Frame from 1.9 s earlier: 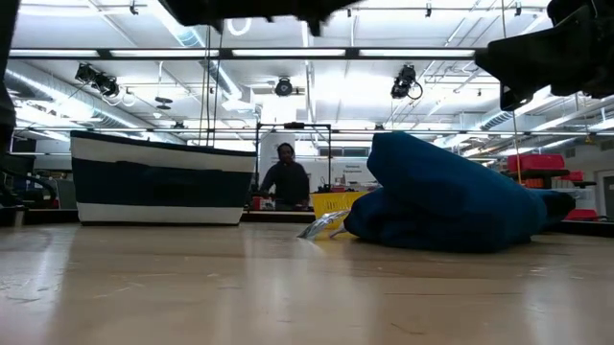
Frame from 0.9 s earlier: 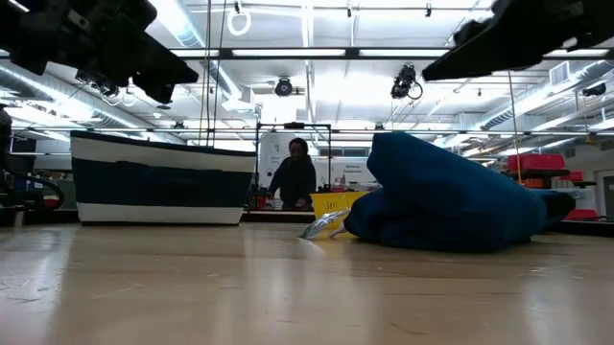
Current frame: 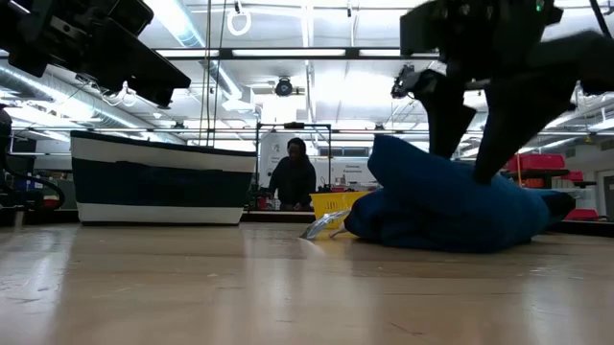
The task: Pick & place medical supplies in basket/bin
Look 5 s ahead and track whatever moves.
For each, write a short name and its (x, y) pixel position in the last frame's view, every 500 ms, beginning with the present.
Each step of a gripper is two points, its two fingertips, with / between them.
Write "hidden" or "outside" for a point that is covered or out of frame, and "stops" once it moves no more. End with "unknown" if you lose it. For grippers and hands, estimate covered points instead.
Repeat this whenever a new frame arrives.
blue folded cloth: (445, 201) (440, 192) (448, 186) (458, 181) (468, 175) (478, 179) (472, 120) (460, 149) (449, 192) (438, 193) (427, 193)
robot's left gripper: (188, 82)/(174, 73) (188, 77)/(174, 68) (189, 75)/(175, 66) (189, 75)/(175, 67) (188, 78)/(173, 70) (188, 78)/(174, 69) (188, 77)/(174, 69) (189, 75)/(174, 67) (188, 71)/(173, 61) (185, 67)/(169, 57) (185, 67)/(169, 57)
robot's right gripper: (473, 181)/(435, 170) (489, 241)/(436, 224) (379, 98)/(337, 108) (411, 57)/(380, 74) (476, 107)/(431, 134) (484, 152)/(447, 169) (473, 79)/(470, 81) (437, 131)/(436, 132) (403, 183)/(402, 183) (410, 188)/(395, 187) (395, 254)/(375, 253)

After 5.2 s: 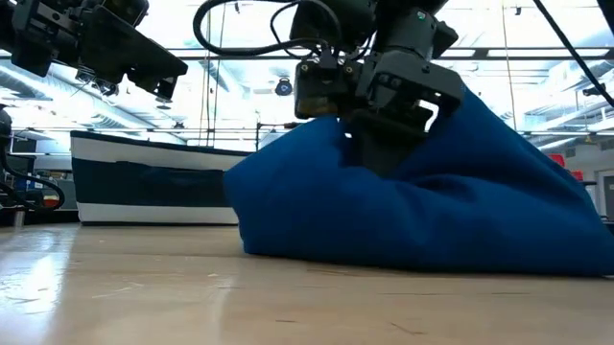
blue folded cloth: (422, 194) (367, 185) (273, 139) (223, 75) (220, 17) (222, 48) (198, 70) (193, 73) (210, 73) (217, 80) (186, 99)
robot's left gripper: (185, 67)/(169, 57) (186, 45)/(170, 34) (162, 19)/(147, 6) (146, 12)/outside (140, 7)/outside (153, 40)/(145, 31) (160, 34)/(160, 28) (153, 55)/(163, 45) (186, 62)/(194, 49) (199, 73)/(205, 69) (171, 67)/(172, 67)
robot's right gripper: (375, 254)/(361, 255) (328, 217)/(325, 219) (231, 67)/(231, 72) outside outside (253, 2)/(254, 5) (227, 30)/(229, 31) (211, 32)/(213, 33) (208, 23)/(209, 24) (206, 28)/(207, 29) (216, 70)/(217, 71)

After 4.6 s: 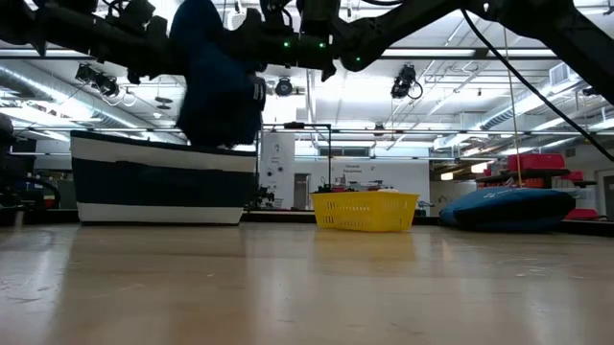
blue folded cloth: (217, 81) (178, 103) (168, 126) (157, 149) (149, 168) stops
robot's left gripper: (197, 72)/(199, 70) (164, 68)/(167, 67) (147, 67)/(164, 62) (169, 49)/(173, 35) (149, 33)/(137, 8) (131, 21)/outside (145, 44)/(134, 21) (175, 54)/(168, 34) (206, 67)/(201, 51) (214, 75)/(208, 62) (220, 82)/(216, 70)
robot's right gripper: (206, 34)/(207, 35) (219, 78)/(220, 81) (215, 77)/(223, 90) (175, 68)/(181, 81) (155, 62)/(157, 74) outside outside outside outside (400, 31)/(399, 32) (456, 98)/(455, 98)

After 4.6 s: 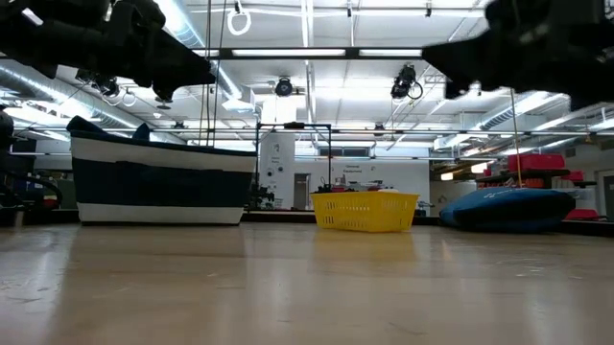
blue folded cloth: (149, 168) (149, 168) (149, 168) (149, 168) (149, 168) (149, 168) (149, 168) (176, 165) (186, 163) stops
navy and white striped fabric bin: (162, 180) (162, 180) (162, 180) (162, 180) (162, 180) (162, 180) (162, 180) (201, 176) (214, 171) stops
yellow plastic basket: (365, 211) (365, 211) (365, 211) (365, 211) (365, 211) (365, 211) (365, 211) (365, 211) (401, 212) (410, 212) (410, 212)
robot's left gripper: (215, 78)/(211, 66) (221, 83)/(218, 71) (211, 81)/(198, 63) (147, 97)/(115, 60) (71, 155)/(32, 128) (147, 122)/(140, 121) (165, 153)/(161, 164) (200, 160)/(199, 160) (209, 131)/(208, 131) (219, 113)/(203, 110) (152, 64)/(125, 38)
robot's right gripper: (418, 51)/(418, 51) (460, 92)/(459, 92) (467, 114)/(466, 115) stops

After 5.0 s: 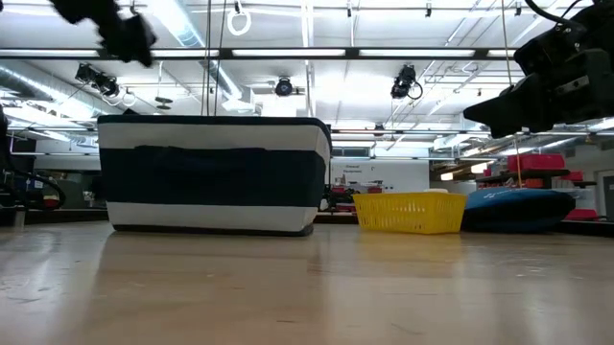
patterned hospital gown: hidden hidden hidden hidden hidden hidden hidden (10, 48) (93, 49) (231, 50) (250, 70)
robot's left gripper: (152, 64)/(125, 38) (21, 56)/outside outside outside outside outside outside outside outside outside (246, 19)/(248, 19)

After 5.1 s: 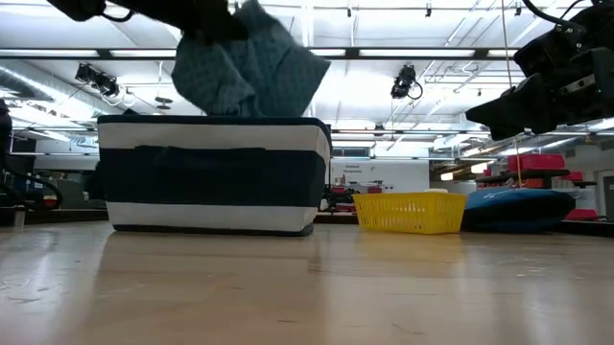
patterned hospital gown: (248, 75) (245, 99) (242, 124) (240, 149) (236, 139) (232, 129) stops
robot's left gripper: (244, 29)/(245, 30) (256, 116)/(257, 117) (257, 149)/(257, 150) (265, 121)/(264, 119) (257, 85)/(248, 73) (229, 30)/(211, 5) (176, 47)/(149, 22) (158, 73)/(130, 51) (156, 73)/(127, 50) (159, 63)/(144, 41) (152, 64)/(120, 41)
robot's right gripper: (466, 115)/(465, 115) (466, 115)/(466, 116) (466, 115)/(466, 116) (466, 115)/(466, 116) (466, 117)/(466, 117) (467, 122)/(467, 122) (473, 102)/(472, 103) (492, 77)/(491, 77) (503, 81)/(502, 82) stops

